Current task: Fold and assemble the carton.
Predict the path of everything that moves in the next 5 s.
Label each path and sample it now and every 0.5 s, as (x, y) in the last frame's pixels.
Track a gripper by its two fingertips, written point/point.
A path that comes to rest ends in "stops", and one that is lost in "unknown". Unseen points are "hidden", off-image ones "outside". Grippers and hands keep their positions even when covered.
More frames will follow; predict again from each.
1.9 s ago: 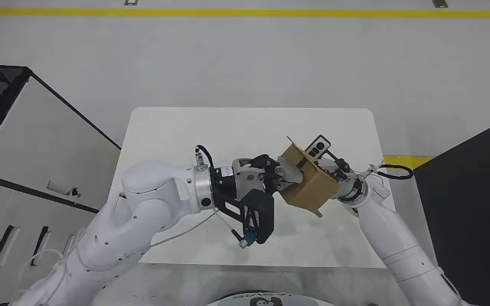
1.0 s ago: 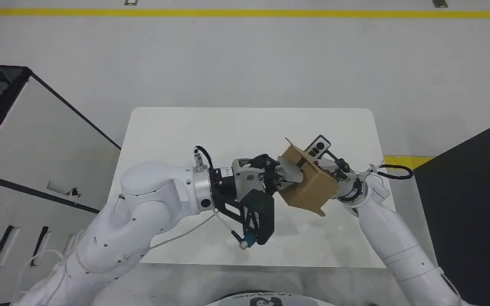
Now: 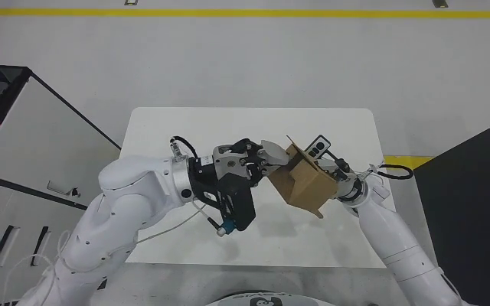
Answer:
brown cardboard carton: (303, 178) (300, 181) (298, 182) (302, 181) (307, 181) (308, 181) (311, 179) (314, 176) stops
robot's left gripper: (290, 153)/(290, 154) (277, 138)/(277, 138) (278, 152)/(278, 152) (283, 167)/(283, 168) (297, 174)/(297, 175) (295, 164)/(295, 164) (297, 165)/(297, 165) (303, 171)/(303, 172) (303, 172)/(303, 172) (304, 172)/(304, 172) (307, 175)/(307, 175)
robot's right gripper: (312, 169)/(311, 170) (304, 174)/(303, 174) (299, 177)/(298, 178) (306, 174)/(306, 175) (312, 175)/(312, 175) (318, 177)/(317, 177) (321, 175)/(320, 175) stops

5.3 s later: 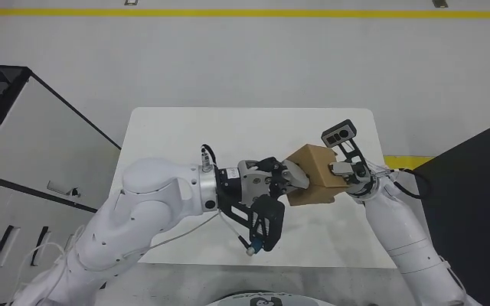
robot's left gripper: (310, 176)/(309, 177) (308, 170)/(308, 171) (304, 175)/(304, 175) (311, 178)/(310, 179) (313, 180)/(313, 180) (307, 169)/(307, 170) (298, 161)/(298, 161) (249, 121)/(257, 167) (179, 99)/(209, 187) (176, 107)/(202, 197) (176, 115)/(197, 202)

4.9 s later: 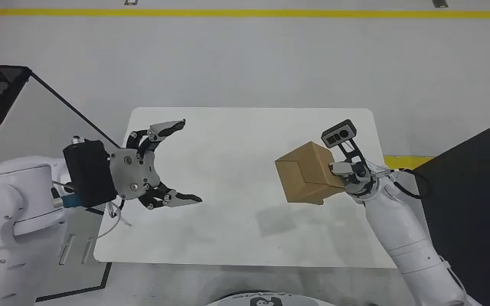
brown cardboard carton: (310, 174) (310, 174) (284, 177) (282, 174) (305, 142) (297, 141) (287, 144) (276, 154) (267, 161) (266, 165) (267, 169)
robot's left gripper: (180, 115)/(201, 203) (168, 116)/(189, 205) stops
robot's right gripper: (324, 173)/(323, 173) (324, 173)/(323, 173) (280, 191)/(280, 191) (276, 191)/(276, 191) (291, 166)/(292, 166) (290, 161)/(290, 160) (279, 166)/(279, 166) (277, 172)/(277, 171) (267, 176)/(267, 175) (264, 182)/(264, 181) (266, 185)/(266, 185)

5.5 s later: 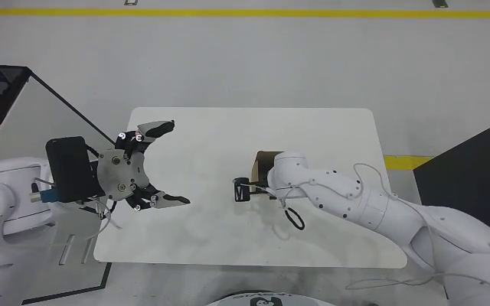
robot's left gripper: (168, 116)/(189, 205) (168, 116)/(189, 205) (168, 116)/(189, 205) (168, 116)/(189, 205) (168, 116)/(189, 205) (168, 116)/(189, 205) (168, 116)/(189, 205) (195, 139)/(206, 223) (207, 154)/(214, 201) (222, 179)/(222, 179) (236, 185)/(236, 186)
robot's right gripper: (268, 186)/(268, 185) (270, 188)/(270, 187) (270, 193)/(270, 176) (271, 191)/(276, 164) (275, 199)/(290, 156) (278, 195)/(295, 164) (282, 199)/(292, 178) (295, 187)/(303, 177) (293, 184)/(298, 179) (294, 183)/(294, 183) (293, 180)/(293, 180)

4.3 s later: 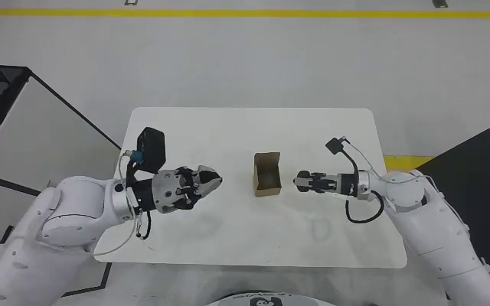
robot's left gripper: (223, 179)/(223, 179) (228, 184)/(228, 184) (236, 185)/(236, 185) (237, 182)/(237, 182) (249, 185)/(249, 185) (252, 180)/(252, 180) (252, 173)/(252, 173) (257, 173)/(258, 173) (261, 174)/(262, 174) stops
robot's right gripper: (294, 182)/(294, 182) (293, 182)/(293, 182) (292, 180)/(292, 180) (287, 177)/(288, 177) (284, 174)/(284, 174) (282, 174)/(282, 174) (281, 171)/(281, 171) (275, 171)/(275, 171) (271, 172)/(271, 172) stops

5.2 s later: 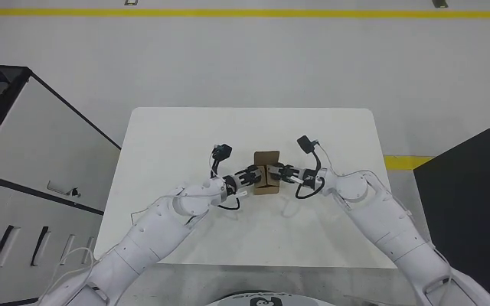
robot's left gripper: (261, 171)/(261, 171) (260, 171)/(260, 171) (261, 171)/(261, 171) (261, 170)/(261, 170) (261, 170)/(261, 170) (261, 169)/(261, 169) (260, 169)/(260, 169) (260, 170)/(260, 170) (259, 170)/(259, 170) (255, 170)/(268, 166) (252, 180)/(272, 174)
robot's right gripper: (270, 171)/(270, 171) (270, 170)/(270, 170) (271, 171)/(271, 171) (271, 171)/(271, 171) (271, 170)/(271, 170) (270, 170)/(271, 170) (268, 171)/(268, 171) (268, 170)/(268, 170) (268, 171)/(269, 171) (276, 159)/(281, 165) (289, 151)/(292, 162)

